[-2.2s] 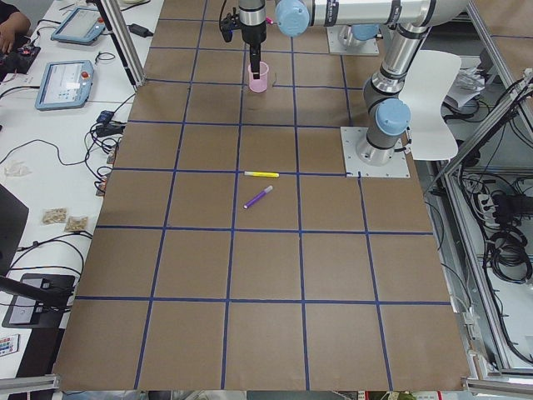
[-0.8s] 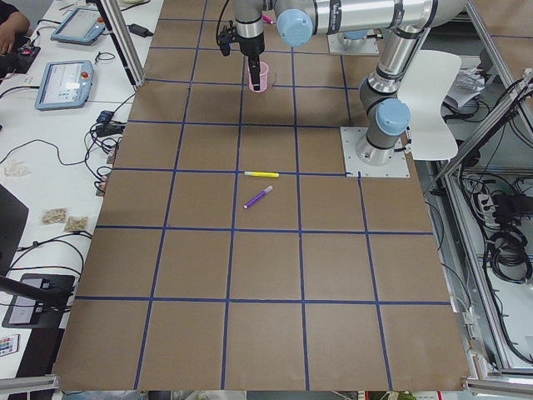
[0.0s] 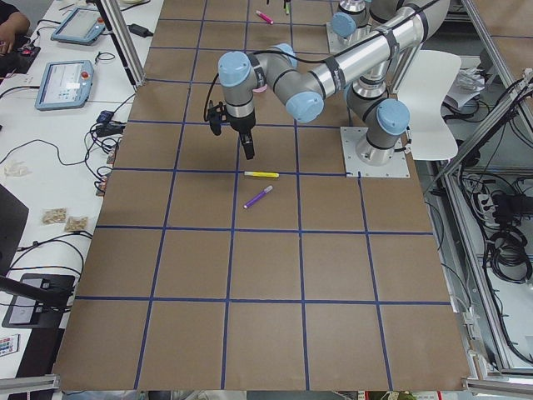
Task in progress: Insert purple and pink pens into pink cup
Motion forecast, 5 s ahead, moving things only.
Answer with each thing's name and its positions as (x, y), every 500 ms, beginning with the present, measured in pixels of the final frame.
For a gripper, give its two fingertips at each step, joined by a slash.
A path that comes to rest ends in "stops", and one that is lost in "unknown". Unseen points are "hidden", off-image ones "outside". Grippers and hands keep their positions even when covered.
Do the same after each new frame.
purple pen: (258, 198) (258, 198) (258, 198) (258, 198) (258, 198) (259, 198) (257, 194) (243, 178) (233, 162) (228, 145) (226, 137)
pink pen: (264, 17) (264, 17) (264, 17) (264, 17) (264, 17) (264, 17) (266, 17) (270, 16) (265, 16) (251, 18) (244, 25)
robot's left gripper: (250, 159)/(245, 138) (247, 195)/(239, 175) (251, 209)/(241, 191) (254, 212)/(244, 195) (254, 212)/(246, 197) (253, 208)/(249, 201) (251, 206)/(249, 203) (233, 190)/(232, 186) (219, 159)/(217, 155) (214, 141)/(213, 138) (215, 140)/(213, 137)
robot's right gripper: (284, 9)/(269, 5) (280, 15)/(266, 14) (279, 19)/(265, 17) (278, 20)/(265, 19) (277, 22)/(265, 21) (277, 23)/(265, 22) (276, 24)/(267, 23) (273, 23)/(270, 23) (269, 20)/(266, 20) (251, 25)/(248, 23) (238, 34)/(235, 32)

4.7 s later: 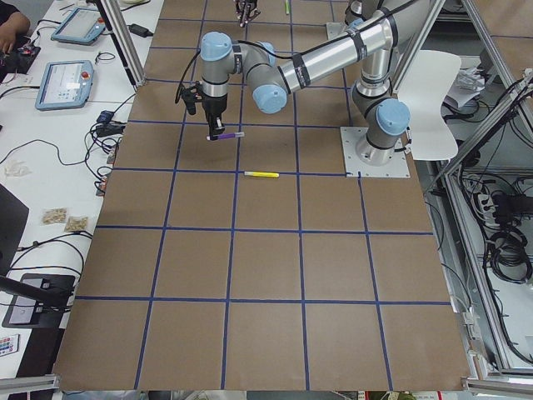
purple pen: (226, 137) (226, 137) (226, 136) (226, 135) (225, 133) (223, 126) (224, 108) (225, 87) (229, 71) (237, 58) (242, 58)
pink pen: (244, 18) (244, 31) hidden hidden hidden hidden hidden hidden (259, 77) stops
robot's left gripper: (214, 140)/(213, 137) (215, 140)/(213, 137) (215, 141)/(213, 138) (214, 139)/(213, 136) (214, 137)/(213, 134) (213, 130)/(211, 127) (209, 113)/(208, 110) (212, 90)/(211, 88) (221, 70)/(219, 67) (229, 56)/(228, 54) (233, 55)/(232, 53)
robot's right gripper: (243, 29)/(240, 27) (234, 31)/(232, 30) (240, 41)/(238, 40) (245, 48)/(243, 47) (239, 50)/(237, 48) (240, 53)/(239, 51) (241, 56)/(239, 54) (235, 47)/(230, 41) (227, 24)/(224, 16) outside outside

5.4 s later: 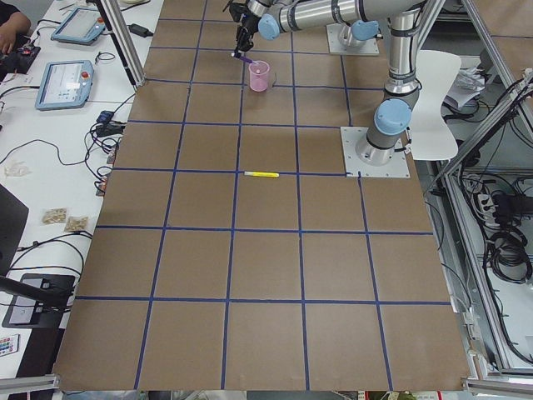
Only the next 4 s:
purple pen: (246, 59) (250, 61) (253, 65) (255, 68) stops
robot's left gripper: (237, 58)/(236, 56) (241, 60)/(240, 58) (243, 64)/(242, 62) (246, 65)/(242, 59) (246, 57)/(241, 44) (237, 60)/(236, 46) (237, 80)/(234, 64) (251, 83)/(252, 67) (258, 84)/(259, 67)

